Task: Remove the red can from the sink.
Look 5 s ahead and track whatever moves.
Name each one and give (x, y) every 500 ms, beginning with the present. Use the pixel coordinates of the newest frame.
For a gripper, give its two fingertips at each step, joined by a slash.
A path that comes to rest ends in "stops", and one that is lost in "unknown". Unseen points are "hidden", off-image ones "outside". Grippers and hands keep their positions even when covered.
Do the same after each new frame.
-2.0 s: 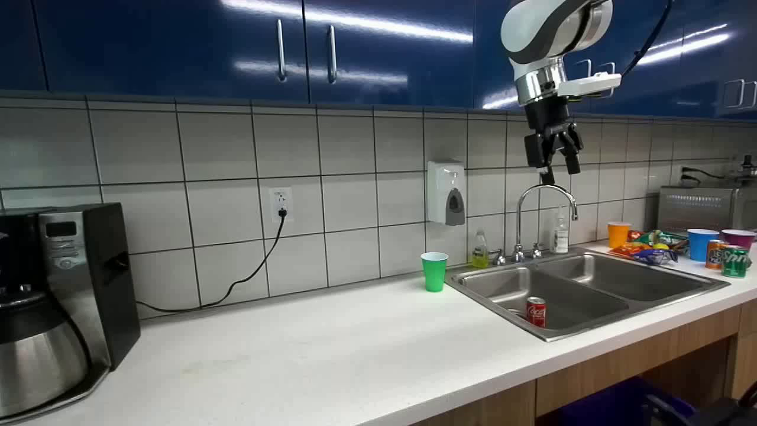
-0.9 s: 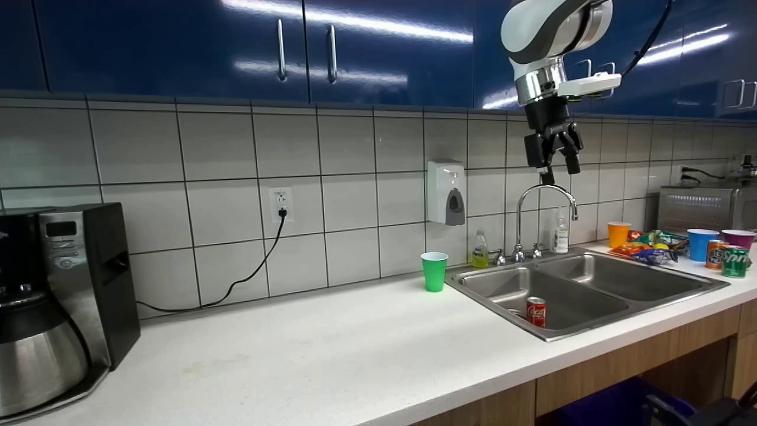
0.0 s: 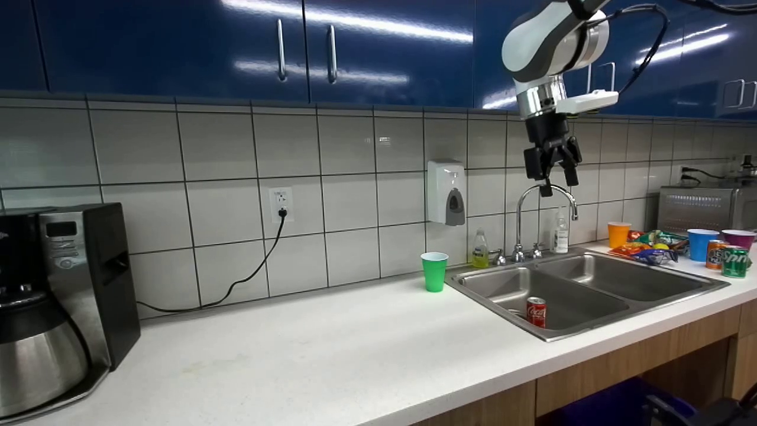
gripper: (571, 184)/(550, 195) (568, 209)/(546, 220) (577, 229)/(554, 240) (591, 250)/(568, 261) (584, 269)/(562, 281) (569, 281)/(546, 292) (558, 288)/(536, 299) (561, 292)/(538, 302) (559, 296)/(536, 306) (556, 300)/(533, 310) (554, 303)/(531, 313)

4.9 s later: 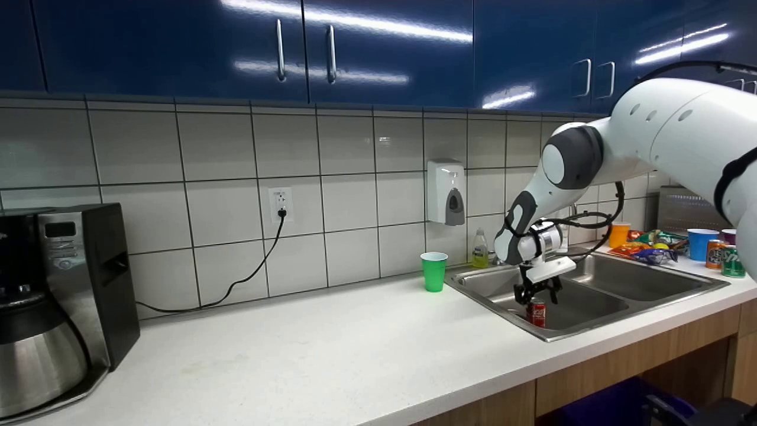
red soda can: (536, 312) (536, 312) (536, 312) (537, 312) (529, 297) (530, 285) (538, 278) (546, 275) (555, 272) (537, 276) (519, 279)
gripper: (554, 302)/(531, 312) (553, 305)/(530, 315) (547, 309)/(532, 315) (546, 308)/(530, 315) (538, 292)/(523, 298) (540, 279)/(524, 285) (548, 272)/(531, 278) (559, 268)/(541, 274) (566, 265)/(547, 271) (560, 264)/(542, 272) (529, 270)/(513, 279)

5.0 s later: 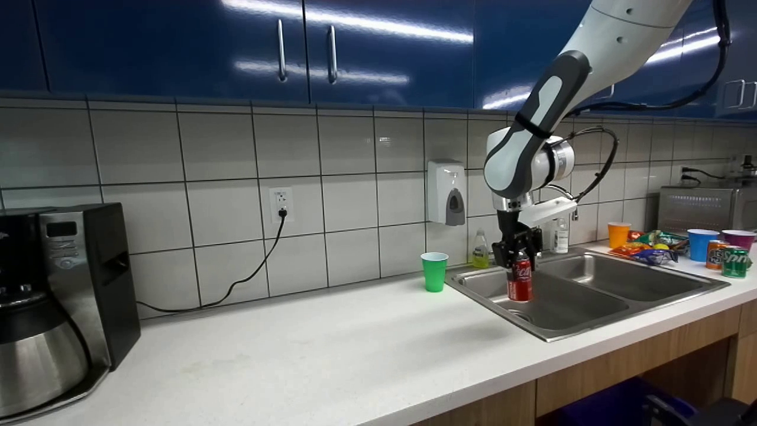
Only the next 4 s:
red soda can: (519, 279) (497, 287) (490, 300) (488, 312) (487, 315) stops
gripper: (529, 270)/(513, 279) (504, 277)/(490, 287) (499, 292)/(485, 302) (497, 305)/(482, 315) (495, 309)/(480, 320) (497, 305)/(478, 320) (494, 294)/(473, 310) (491, 275)/(470, 290) (501, 262)/(479, 277)

